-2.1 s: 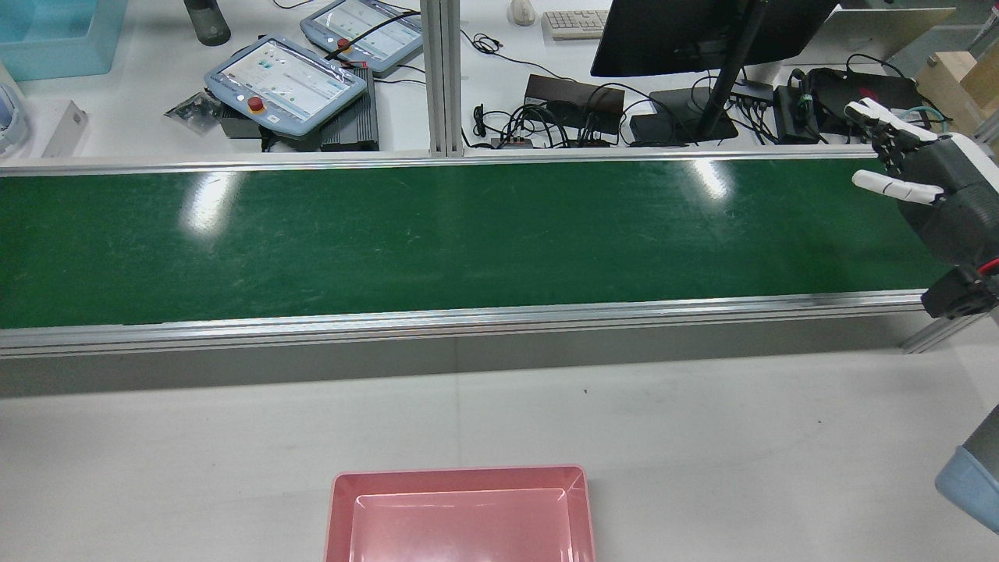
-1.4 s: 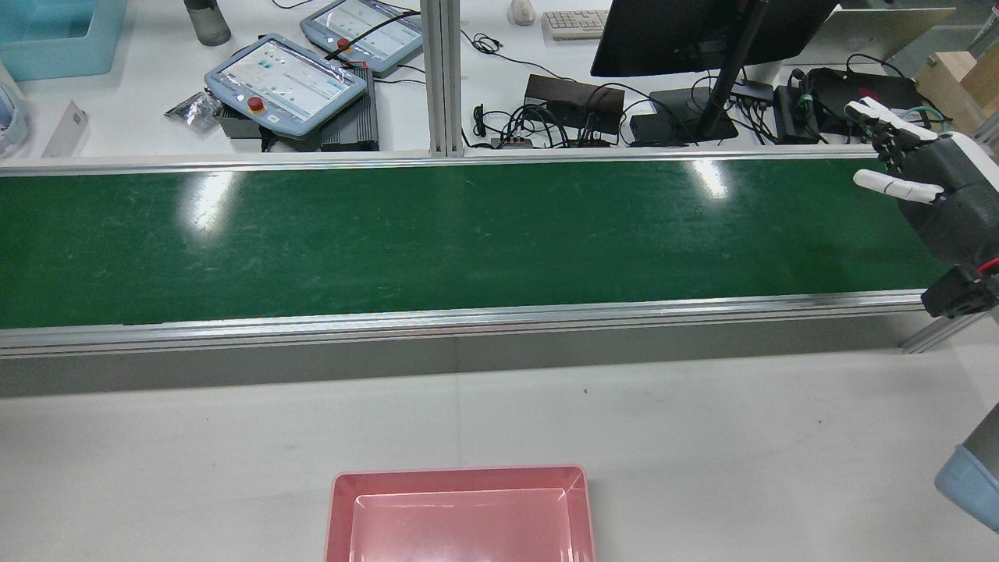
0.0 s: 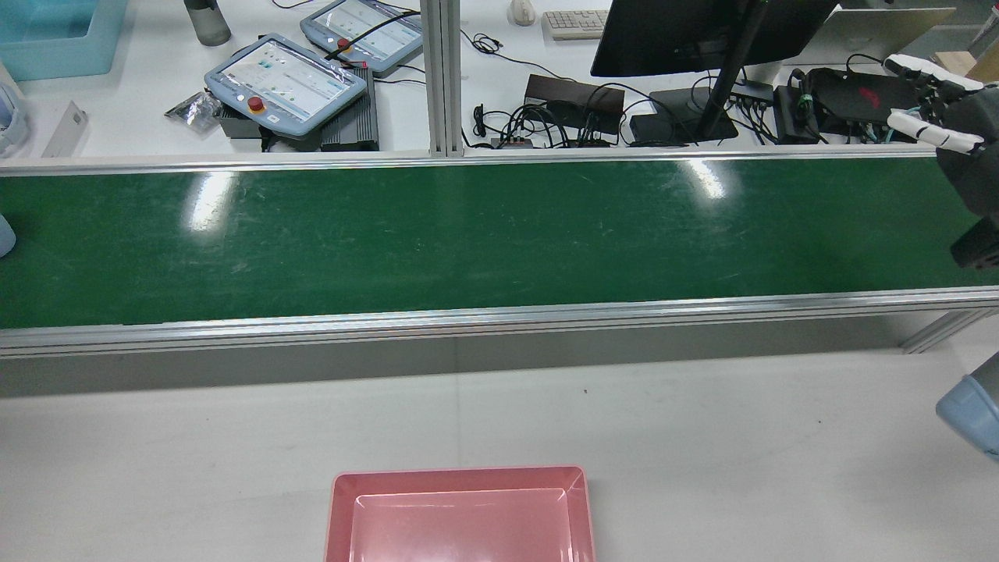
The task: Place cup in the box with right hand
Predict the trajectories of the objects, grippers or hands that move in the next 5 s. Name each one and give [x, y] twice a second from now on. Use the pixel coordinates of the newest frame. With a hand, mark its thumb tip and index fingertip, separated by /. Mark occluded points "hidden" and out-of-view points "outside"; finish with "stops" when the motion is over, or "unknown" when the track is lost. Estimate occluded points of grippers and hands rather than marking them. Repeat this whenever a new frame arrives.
light blue plastic cup: [2, 231] [21, 214] [69, 212] [125, 211] [180, 208] [237, 206] [290, 205] [345, 202] [397, 201] [450, 199] [504, 197]
right robot hand: [890, 117]/[888, 59] [872, 119]/[868, 55] [853, 135]/[850, 68] [833, 151]/[820, 78] [824, 152]/[808, 82] [812, 159]/[795, 93] [794, 166]/[778, 103] [780, 168]/[764, 105] [771, 171]/[756, 109] [759, 175]/[744, 113] [745, 184]/[728, 121]

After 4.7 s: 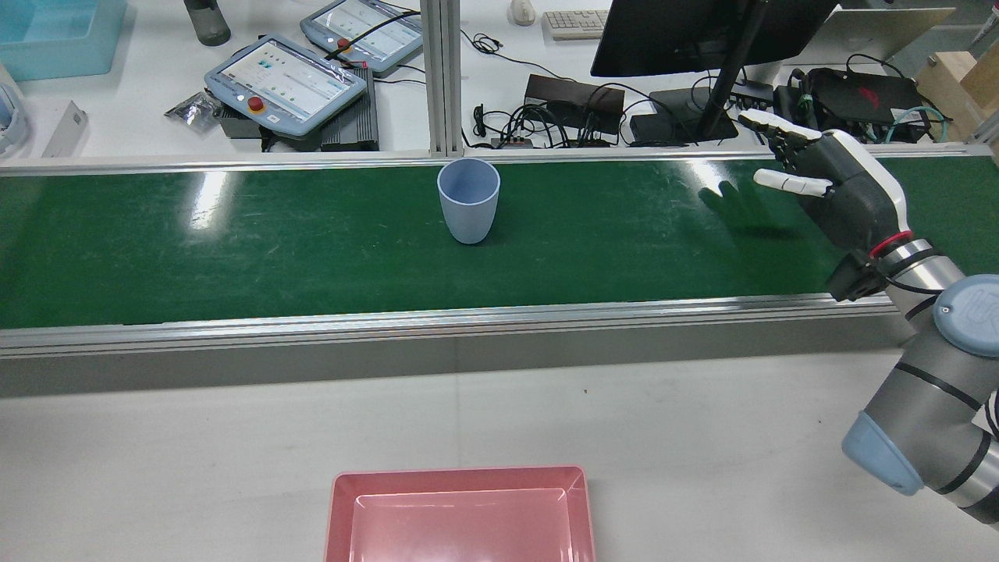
light blue plastic cup: [468, 198] [522, 197] [572, 196] [622, 195] [671, 193] [710, 191] [722, 183] [686, 181] [594, 252] [510, 396] [486, 465]
right robot hand: [755, 176]/[740, 114] [740, 187]/[723, 125] [735, 193]/[718, 129] [730, 198]/[713, 133] [720, 203]/[704, 139] [706, 204]/[691, 147] [693, 198]/[684, 154] [652, 205]/[642, 160] [561, 285]/[537, 223] [481, 438]/[443, 362] [458, 509]/[423, 413]

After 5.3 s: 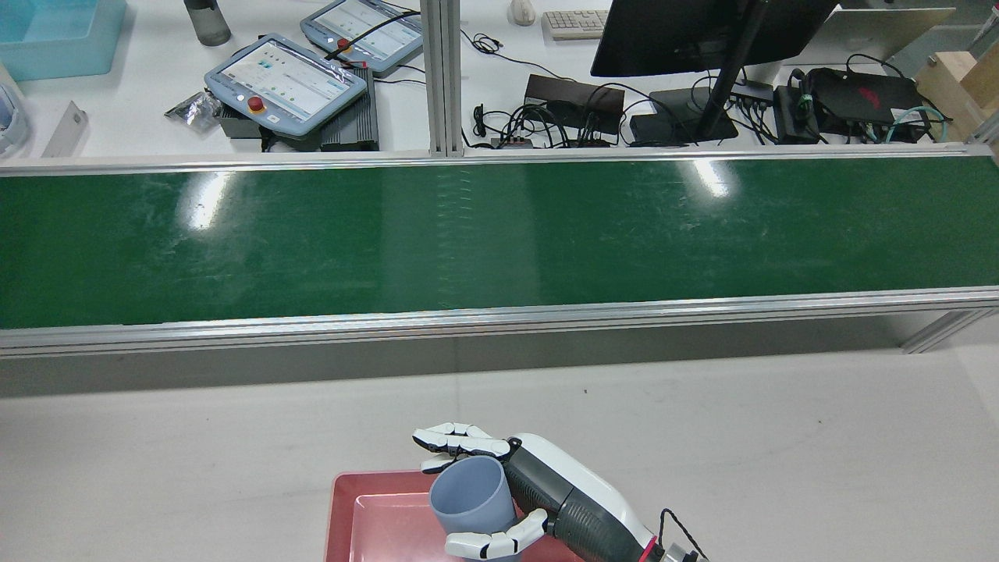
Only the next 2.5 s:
light blue plastic cup: [475, 500] [416, 549] [389, 536] [386, 522] stops
right robot hand: [446, 545]/[414, 437] [492, 544]/[413, 435] [526, 434]/[458, 301] [649, 263]/[594, 165] [758, 156]/[733, 85] [816, 134]/[790, 62]

